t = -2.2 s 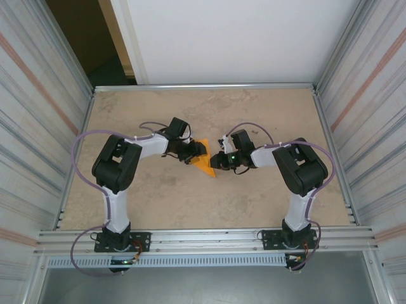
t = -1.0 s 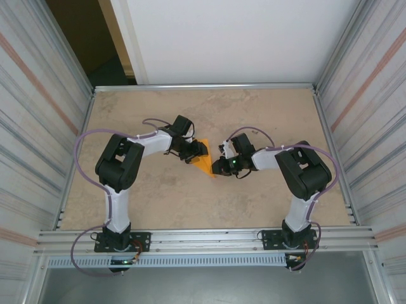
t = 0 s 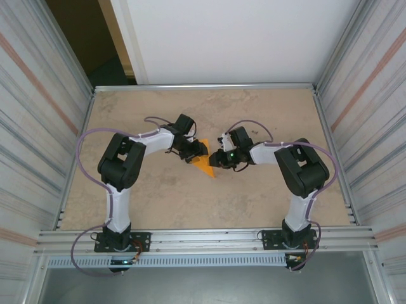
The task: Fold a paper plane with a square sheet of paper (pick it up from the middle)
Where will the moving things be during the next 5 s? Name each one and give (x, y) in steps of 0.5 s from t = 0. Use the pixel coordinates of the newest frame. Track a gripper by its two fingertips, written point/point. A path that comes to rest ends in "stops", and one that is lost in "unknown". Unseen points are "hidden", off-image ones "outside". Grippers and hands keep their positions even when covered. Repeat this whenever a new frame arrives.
robot's left gripper: (198, 163)/(206, 159) (198, 163)/(206, 160) (198, 163)/(206, 159) (199, 159)/(207, 156) (201, 149)/(205, 147) (205, 152)/(207, 151) stops

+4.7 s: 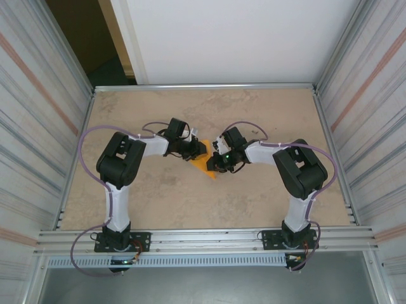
robot's left gripper: (206, 155)/(208, 154) (206, 155)/(208, 153) (206, 155)/(208, 154) (207, 155)/(209, 153) (207, 154)/(209, 153) (207, 154)/(209, 153) (207, 154)/(209, 153) (206, 147)/(209, 145) (205, 153)/(207, 151) stops
robot's right gripper: (206, 169)/(208, 170) (207, 169)/(209, 170) (208, 170)/(210, 170) (208, 171)/(210, 171) (209, 171)/(210, 171) (211, 156)/(212, 157) (206, 166)/(207, 166) (209, 167)/(209, 167) (209, 167)/(209, 167) (209, 167)/(209, 167) (210, 162)/(210, 162)

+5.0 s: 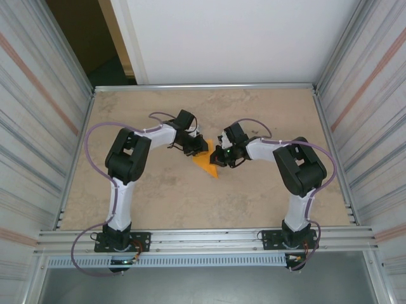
robot's left gripper: (206, 154)/(208, 153) (205, 154)/(207, 153) (205, 154)/(207, 153) (205, 155)/(207, 153) (205, 154)/(207, 153) (205, 154)/(208, 153) (203, 151)/(206, 149) (193, 135)/(197, 133) (185, 131)/(191, 128) (186, 151)/(192, 145) (191, 150)/(197, 144)
robot's right gripper: (210, 162)/(210, 162) (210, 163)/(210, 163) (212, 169)/(212, 169) (214, 178)/(214, 178) (214, 167)/(214, 167) (212, 168)/(212, 168) (213, 168)/(213, 168) (213, 168)/(213, 168) (211, 157)/(215, 158) (213, 152)/(217, 154) (209, 152)/(209, 152)

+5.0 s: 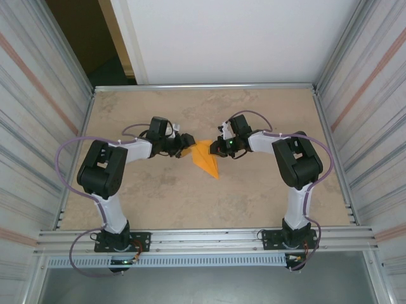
orange folded paper: (204, 156) (204, 141) (205, 135) (207, 129) (206, 128) (197, 127) (187, 131) (191, 144) hidden (189, 148) (189, 148)
robot's left gripper: (191, 150)/(197, 144) (196, 141)/(201, 135) (204, 137)/(208, 133) (207, 132)/(209, 130) (208, 132)/(208, 132) (198, 133)/(200, 133) (187, 141)/(188, 142) (185, 148)/(187, 150) (188, 152)/(195, 156) (203, 160)/(215, 163) (177, 148)/(188, 145)
robot's right gripper: (209, 152)/(209, 152) (211, 135)/(211, 135) (211, 126)/(211, 126) (213, 123)/(213, 124) (214, 122)/(216, 125) (235, 123)/(244, 128) (245, 133)/(255, 139) (246, 134)/(256, 140) (245, 135)/(254, 141) (243, 135)/(253, 141) (240, 136)/(250, 143)

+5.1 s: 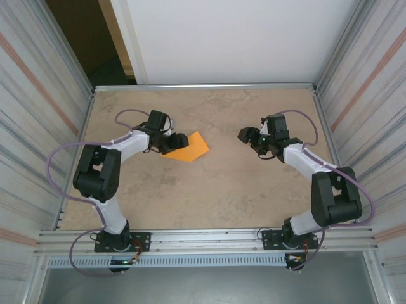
orange folded paper: (188, 148) (189, 148) (193, 149) (200, 150) (204, 151) (204, 150) (203, 150) (204, 150) (207, 147) (210, 149) (214, 152)
robot's left gripper: (176, 149)/(187, 145) (175, 150)/(184, 145) (188, 156)/(194, 150) (193, 157)/(197, 150) (193, 157)/(197, 150) (193, 156)/(197, 149) (194, 156)/(198, 149) (194, 156)/(198, 148) (194, 157)/(201, 149) (200, 154)/(211, 157) (210, 154)/(216, 163)
robot's right gripper: (239, 136)/(248, 143) (232, 139)/(240, 146) (211, 156)/(219, 162) (208, 159)/(214, 165) (207, 157)/(211, 162) (208, 154)/(211, 157) (205, 151)/(207, 154) (205, 154)/(208, 157) (211, 151)/(211, 151) (220, 152)/(220, 152) (221, 157)/(221, 157)

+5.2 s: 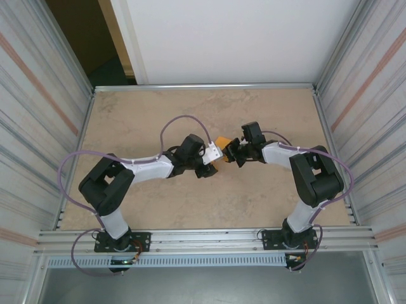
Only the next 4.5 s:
robot's right gripper: (221, 155)/(221, 155) (220, 156)/(220, 156) (219, 153)/(221, 158) (229, 143)/(235, 155) (237, 152)/(245, 162) (226, 154)/(234, 165) (223, 156)/(229, 167) (225, 161)/(227, 164) (225, 161)/(225, 161) (225, 161)/(225, 161)

